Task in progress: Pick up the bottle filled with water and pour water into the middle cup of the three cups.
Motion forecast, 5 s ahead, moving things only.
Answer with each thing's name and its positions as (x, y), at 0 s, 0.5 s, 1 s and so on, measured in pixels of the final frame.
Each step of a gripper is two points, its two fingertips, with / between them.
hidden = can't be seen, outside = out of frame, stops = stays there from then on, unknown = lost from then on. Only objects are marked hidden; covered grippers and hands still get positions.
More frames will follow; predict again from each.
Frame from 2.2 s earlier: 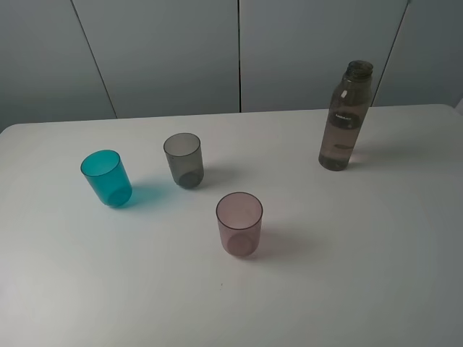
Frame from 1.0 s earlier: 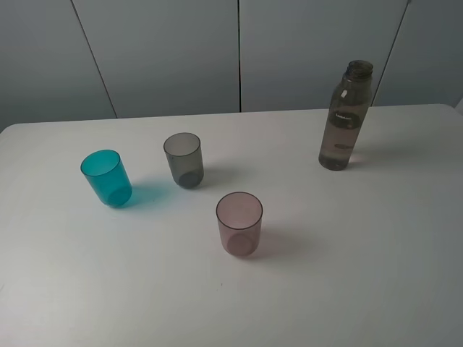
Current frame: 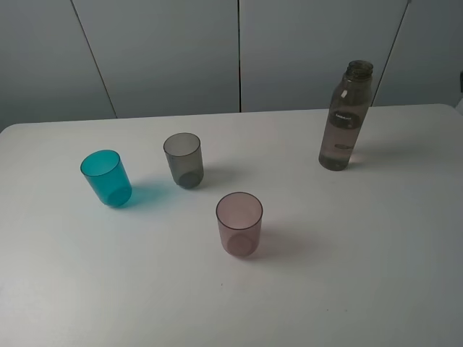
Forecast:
black robot gripper: outside outside (360, 105)/(363, 100) (340, 124)/(351, 116) (326, 129)/(352, 119) (325, 129)/(357, 125) (324, 130)/(358, 127) (322, 131)/(360, 128) (321, 132)/(361, 130) (317, 131)/(361, 129) (318, 128)/(363, 127)

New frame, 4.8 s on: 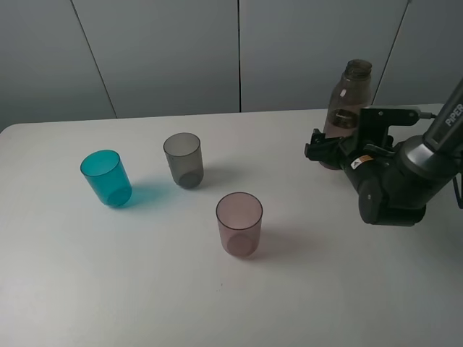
smoky transparent water bottle: (344, 116) (344, 116) (344, 116) (344, 116) (347, 116) (346, 116) (345, 115) (344, 114) (342, 104) (334, 89) (308, 65)
black robot gripper: (316, 131)/(362, 129) (321, 124)/(364, 124) (321, 125)/(362, 126) (320, 127)/(361, 128) (323, 128)/(355, 129) (322, 128)/(355, 129) (321, 128)/(354, 129) (320, 127)/(353, 128) (317, 117)/(351, 118) (308, 103)/(342, 104) (282, 83)/(316, 80)

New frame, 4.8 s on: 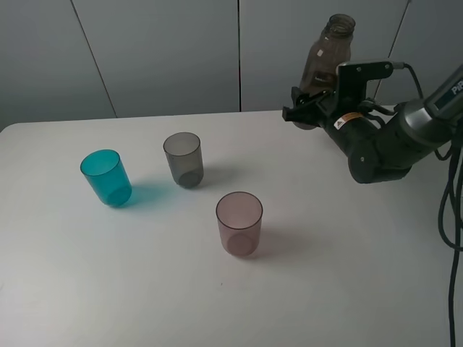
smoky transparent water bottle: (323, 74) (288, 52) (260, 44) (235, 48) (217, 67) (209, 72) (206, 71) (201, 83) (199, 92) (199, 94) (199, 98)
black robot gripper: (295, 90)/(331, 89) (262, 74)/(296, 68) (238, 70)/(269, 62) (217, 76)/(245, 64) (206, 95)/(228, 78) (201, 100)/(221, 81) (195, 96)/(216, 79) (191, 106)/(212, 80) (194, 113)/(210, 80) (198, 113)/(208, 79) (202, 113)/(204, 79)

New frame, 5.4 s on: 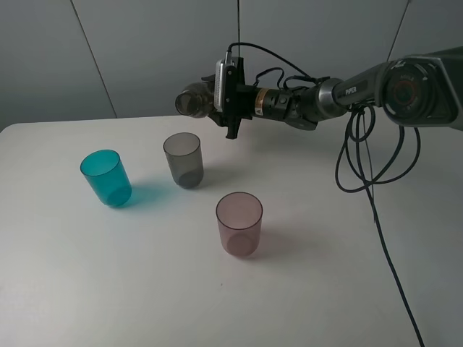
black robot gripper: (204, 113)/(203, 79) (206, 112)/(202, 78) (207, 111)/(201, 77) (208, 110)/(200, 76) (209, 109)/(198, 76) (211, 104)/(198, 71) (211, 101)/(197, 69) (212, 99)/(197, 67) (212, 97)/(197, 66) (212, 93)/(196, 63) (212, 93)/(196, 63)

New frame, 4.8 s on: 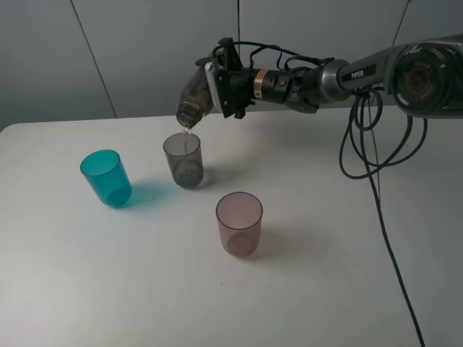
smoky transparent water bottle: (199, 92) (200, 92) (200, 91) (200, 90) (199, 86) (199, 85) (199, 85) (199, 85) (199, 84) (198, 83) (197, 80)
black robot gripper: (212, 93)/(196, 63) (213, 93)/(195, 63) (213, 92)/(195, 63) (213, 90)/(194, 61) (213, 86)/(193, 57) (213, 86)/(193, 57) (213, 85)/(193, 57) (213, 85)/(192, 57) (213, 85)/(193, 56) (208, 89)/(195, 58) (197, 96)/(200, 62)

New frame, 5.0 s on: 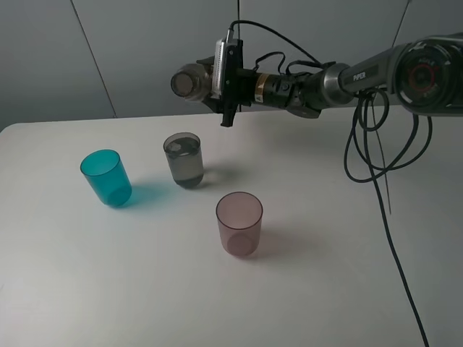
smoky transparent water bottle: (196, 82) (205, 49) (240, 30) (298, 45) (337, 71) (341, 94) (339, 107) (344, 117) (344, 122) stops
black robot gripper: (198, 98)/(198, 62) (186, 74)/(215, 58) (219, 53)/(250, 48) (272, 65)/(305, 62) (308, 89)/(341, 87) (314, 113)/(347, 110) (313, 126)/(347, 121) (318, 134)/(350, 131) (318, 138)/(350, 136) stops

